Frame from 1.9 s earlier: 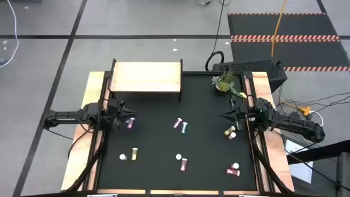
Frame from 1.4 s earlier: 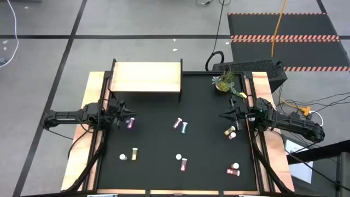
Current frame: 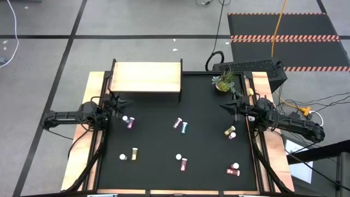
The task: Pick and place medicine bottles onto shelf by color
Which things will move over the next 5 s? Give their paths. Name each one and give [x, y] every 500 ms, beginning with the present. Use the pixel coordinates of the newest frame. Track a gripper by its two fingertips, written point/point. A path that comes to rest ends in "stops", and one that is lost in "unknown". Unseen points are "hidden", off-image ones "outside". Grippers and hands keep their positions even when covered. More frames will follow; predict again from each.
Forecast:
left gripper: [133, 101]/[133, 102] [127, 95]/[127, 97] [133, 92]/[133, 96] [139, 89]/[140, 95] [144, 87]/[145, 94] [146, 88]/[148, 95] stops
right gripper: [219, 105]/[219, 106] [229, 101]/[229, 104] [229, 106]/[229, 111] [229, 112]/[230, 118] [228, 119]/[231, 127] [227, 129]/[232, 138] [227, 131]/[233, 139] stops

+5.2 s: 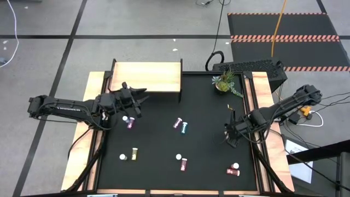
left gripper: [147, 89]/[149, 96] [145, 90]/[148, 97] [144, 91]/[147, 98] [142, 92]/[145, 99] [142, 92]/[144, 98] [141, 90]/[143, 96] stops
right gripper: [228, 131]/[231, 136] [213, 117]/[216, 122] [198, 102]/[200, 107] [189, 86]/[191, 91] [182, 71]/[184, 76] [175, 63]/[178, 68] [173, 62]/[176, 67] [175, 64]/[178, 69] stops

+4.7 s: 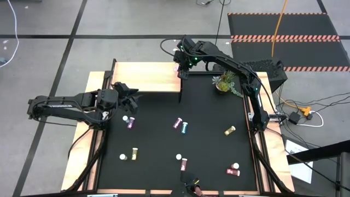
left gripper: [139, 89]/[142, 95] [139, 89]/[142, 95] [139, 89]/[142, 95] [139, 90]/[142, 96] [144, 89]/[147, 95] [148, 88]/[152, 95] [148, 89]/[152, 95] [149, 90]/[153, 96] [149, 91]/[153, 96] [149, 91]/[152, 96] [147, 92]/[149, 99]
right gripper: [177, 65]/[179, 70] [177, 66]/[179, 71] [177, 65]/[179, 70] [177, 64]/[179, 69] [177, 64]/[179, 69] [177, 64]/[179, 69] [177, 65]/[179, 70] [177, 65]/[180, 73] [178, 63]/[182, 74] [182, 63]/[186, 75] [188, 77]/[192, 89]

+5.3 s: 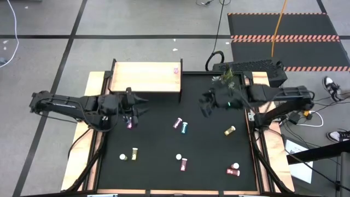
left gripper: [149, 101]/[149, 109] [157, 111]/[158, 120] [167, 121]/[168, 129] [170, 120]/[172, 129] [165, 111]/[166, 120] [154, 100]/[152, 110] [147, 99]/[145, 109] [143, 99]/[143, 108] stops
right gripper: [200, 100]/[202, 113] [214, 126]/[218, 138] [226, 146]/[232, 156] [228, 149]/[234, 159] [209, 140]/[212, 151] [183, 134]/[184, 146] [174, 125]/[176, 136] [172, 119]/[176, 127] [174, 118]/[180, 125] stops

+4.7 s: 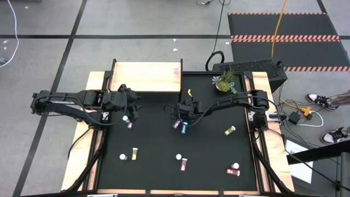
light purple bottle with white cap: [177, 123] [178, 123] [180, 123] [181, 124] hidden hidden [187, 111] [185, 112] stops
left gripper: [143, 98]/[143, 107] [142, 98]/[143, 106] [142, 97]/[142, 106] [142, 97]/[142, 105] [144, 96]/[145, 104] [157, 98]/[157, 106] [171, 102]/[171, 112] [181, 106]/[180, 117] [184, 106]/[184, 116] stops
right gripper: [176, 119]/[181, 123] [176, 119]/[182, 123] [177, 120]/[182, 123] [178, 121]/[183, 123] [180, 118]/[183, 122] [184, 111]/[185, 116] [186, 107]/[186, 112] [185, 107]/[184, 112] stops

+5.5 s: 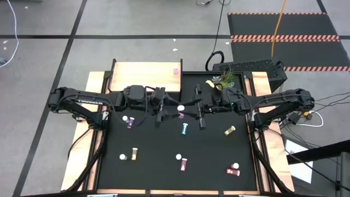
light purple bottle with white cap: [181, 112] [180, 112] [180, 112] [180, 113] [180, 112] [180, 110] [180, 106] [180, 101] [178, 94] hidden hidden
left gripper: [181, 105]/[180, 115] [180, 106]/[180, 115] [179, 108]/[180, 115] [179, 109]/[180, 115] [179, 109]/[180, 115] [180, 107]/[181, 113] [180, 104]/[181, 109] [180, 98]/[180, 104] [179, 92]/[179, 97] [169, 80]/[171, 85] [159, 68]/[163, 72]
right gripper: [180, 106]/[180, 112] [179, 106]/[179, 112] [178, 106]/[178, 113] [178, 106]/[178, 113] [178, 106]/[178, 113] [180, 105]/[181, 112] [186, 102]/[186, 109] [194, 101]/[195, 108] [205, 101]/[206, 107] [205, 98]/[205, 104] [205, 95]/[205, 101]

